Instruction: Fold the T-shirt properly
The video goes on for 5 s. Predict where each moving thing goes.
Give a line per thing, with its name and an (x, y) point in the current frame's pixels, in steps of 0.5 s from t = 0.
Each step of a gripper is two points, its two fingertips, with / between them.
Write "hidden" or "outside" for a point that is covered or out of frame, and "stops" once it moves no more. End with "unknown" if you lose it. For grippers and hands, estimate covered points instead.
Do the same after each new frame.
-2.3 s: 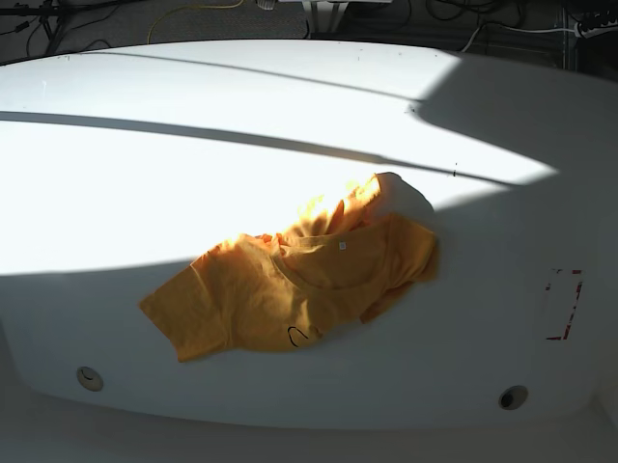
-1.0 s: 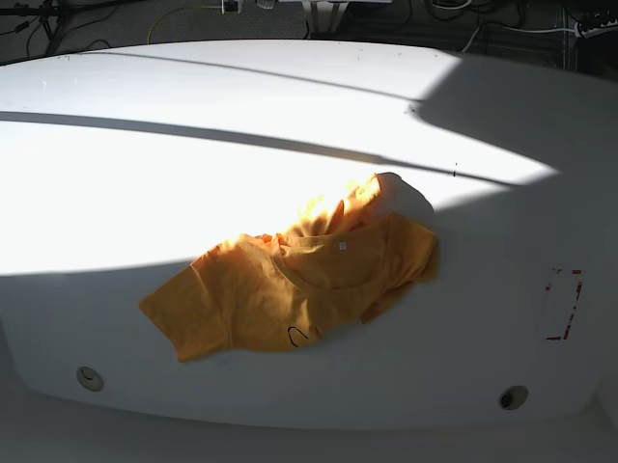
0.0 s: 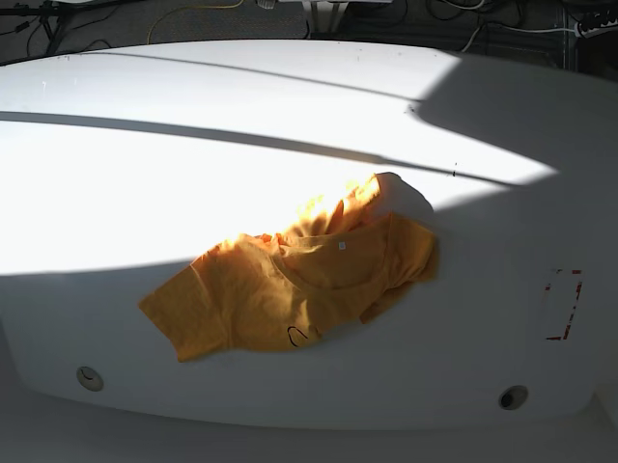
orange T-shirt: (295, 278) (295, 278) (295, 278) (295, 278) (295, 278) (295, 278) (295, 278) (295, 277) (295, 276) (297, 268) (313, 259)
robot's left gripper: outside outside outside (515, 44)/(491, 39) (528, 95)/(485, 89) (535, 134)/(488, 129) (515, 139)/(472, 134) (511, 121)/(470, 115) (511, 121)/(470, 115) (512, 123)/(471, 118) (503, 151)/(463, 146)
robot's right gripper: outside outside outside (199, 16)/(198, 16) (197, 92)/(196, 92) (258, 166)/(222, 168) (299, 251)/(264, 258) (295, 268)/(262, 275) (296, 262)/(275, 268) (290, 260)/(288, 260) (300, 327)/(298, 328)

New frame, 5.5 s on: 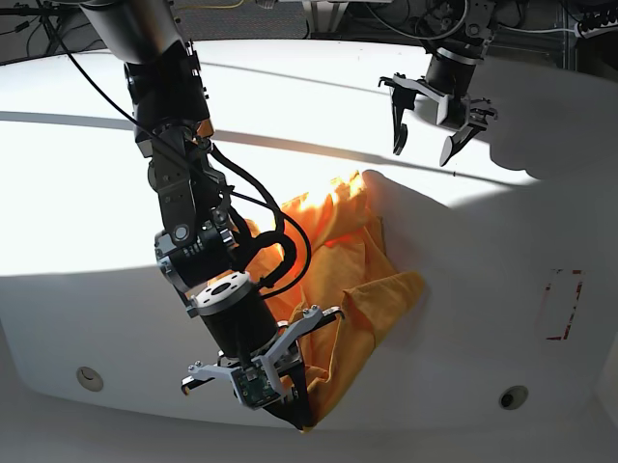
orange T-shirt: (317, 289) (309, 327) (303, 350) (308, 346) (311, 339) stops
robot's left gripper: (443, 164)/(404, 155) (424, 188)/(387, 180) (404, 220)/(368, 210) (378, 250)/(343, 241) (339, 240)/(305, 227) (334, 229)/(300, 216) (326, 235)/(291, 222) (323, 239)/(287, 227) (313, 253)/(277, 241) (308, 264)/(278, 254) (340, 276)/(339, 276)
robot's right gripper: (303, 418)/(301, 418) outside outside outside outside outside outside outside outside outside outside

